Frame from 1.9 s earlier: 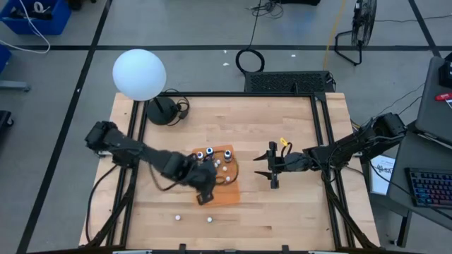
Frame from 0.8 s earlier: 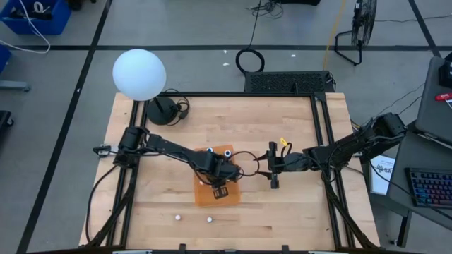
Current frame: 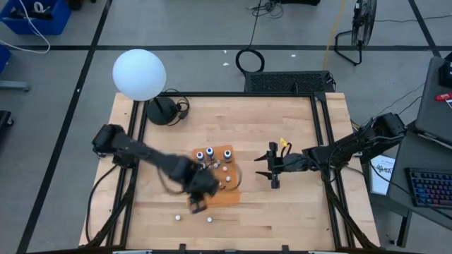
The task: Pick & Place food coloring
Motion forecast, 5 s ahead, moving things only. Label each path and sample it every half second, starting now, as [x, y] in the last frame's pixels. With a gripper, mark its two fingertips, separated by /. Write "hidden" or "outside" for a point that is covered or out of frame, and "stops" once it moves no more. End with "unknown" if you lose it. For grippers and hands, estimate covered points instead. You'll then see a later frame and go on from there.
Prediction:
robot's left gripper: [198, 190]/[200, 198] [183, 209]/[187, 217] [178, 208]/[182, 216] [179, 209]/[183, 216] [176, 213]/[179, 221] [177, 212]/[180, 220] [176, 213]/[180, 221] [176, 214]/[179, 222] [171, 213]/[174, 220] [173, 212]/[176, 219] [175, 210]/[178, 217]

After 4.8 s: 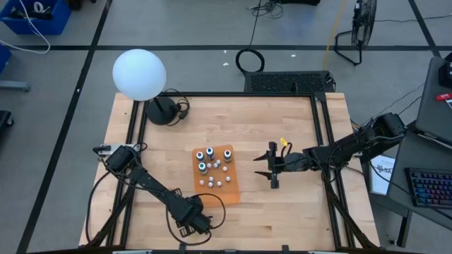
robot's left gripper: [176, 209]/[178, 217] [178, 210]/[181, 217] [178, 213]/[181, 221] [177, 214]/[180, 222] [173, 213]/[177, 220] [176, 211]/[179, 219] [178, 215]/[179, 218] [189, 206]/[190, 209] [205, 187]/[206, 190] [204, 192]/[205, 195] [204, 194]/[205, 199]

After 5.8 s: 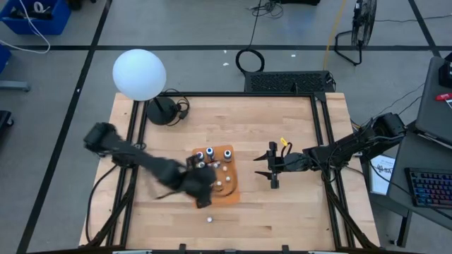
robot's left gripper: [211, 178]/[212, 184] [177, 152]/[180, 157] [177, 147]/[178, 151] [174, 140]/[175, 144] [173, 136]/[175, 141] stops
robot's right gripper: [253, 170]/[253, 160] [251, 168]/[251, 158] [250, 167]/[250, 157] [240, 210]/[235, 198] [219, 223]/[212, 213] [214, 225]/[208, 215] [217, 224]/[210, 214] [220, 227]/[213, 220] [212, 227]/[206, 221] [218, 222]/[213, 215] [253, 225]/[252, 217]

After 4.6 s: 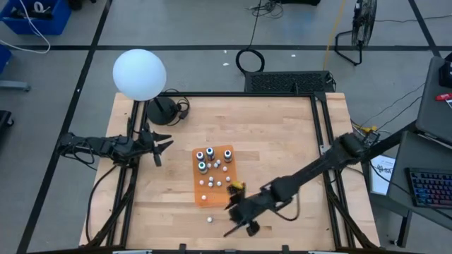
small white-capped food coloring bottle: [210, 219] [210, 219] [210, 219] [210, 219] [212, 224] [214, 228] [215, 232] stops
robot's left gripper: [173, 136]/[175, 141] [173, 136]/[175, 140] [174, 139]/[176, 144] [180, 173]/[178, 177] [196, 215]/[192, 222] [210, 221]/[204, 230] [211, 223]/[205, 230] [214, 225]/[206, 232] [216, 222]/[208, 230] [215, 219]/[207, 227] [219, 220]/[211, 226]
robot's right gripper: [226, 218]/[222, 210] [253, 224]/[251, 216] [245, 214]/[243, 206] stops

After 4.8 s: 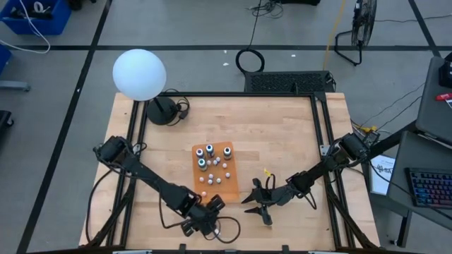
robot's left gripper: [218, 218]/[210, 225] [219, 225]/[209, 230] [217, 228]/[208, 234] [217, 228]/[208, 234] [217, 229]/[209, 234] [216, 228]/[213, 229] [224, 211]/[222, 213] [233, 181]/[231, 183] [238, 174]/[237, 177] stops
robot's right gripper: [243, 211]/[241, 204] [243, 211]/[241, 204] [244, 213]/[242, 206] [244, 213]/[242, 206] [244, 213]/[242, 206] [244, 213]/[242, 206] [242, 213]/[240, 205] [238, 190]/[239, 182] [235, 180]/[237, 172] [235, 176]/[236, 170] [237, 179]/[237, 177]

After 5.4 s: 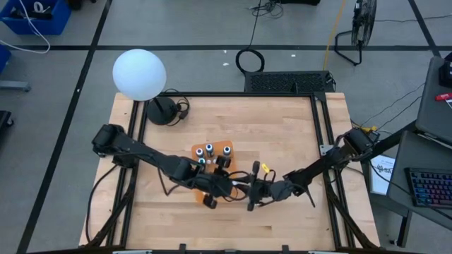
robot's left gripper: [234, 181]/[232, 185] [227, 184]/[226, 188] [229, 178]/[227, 182] [231, 176]/[229, 181] [231, 174]/[230, 178] [231, 174]/[230, 178] [232, 173]/[230, 180] [219, 161]/[218, 177] [204, 149]/[206, 165] stops

